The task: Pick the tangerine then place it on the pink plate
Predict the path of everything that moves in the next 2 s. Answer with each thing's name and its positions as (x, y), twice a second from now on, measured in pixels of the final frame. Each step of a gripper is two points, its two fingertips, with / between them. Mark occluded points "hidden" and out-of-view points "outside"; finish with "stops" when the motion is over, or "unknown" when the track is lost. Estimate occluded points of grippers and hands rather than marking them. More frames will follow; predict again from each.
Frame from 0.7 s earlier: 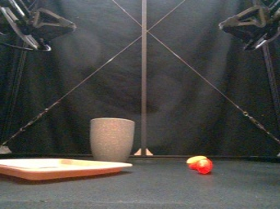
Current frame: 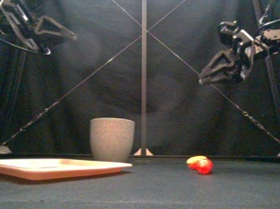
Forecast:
left gripper: (77, 38)/(75, 39) (75, 42)/(73, 43) (74, 47)/(72, 49) (74, 49)/(72, 50) (74, 50)/(72, 51)
right gripper: (200, 76)/(201, 82) (198, 123)/(204, 130) (196, 148)/(204, 152) (197, 157)/(205, 159) (198, 160)/(206, 161)

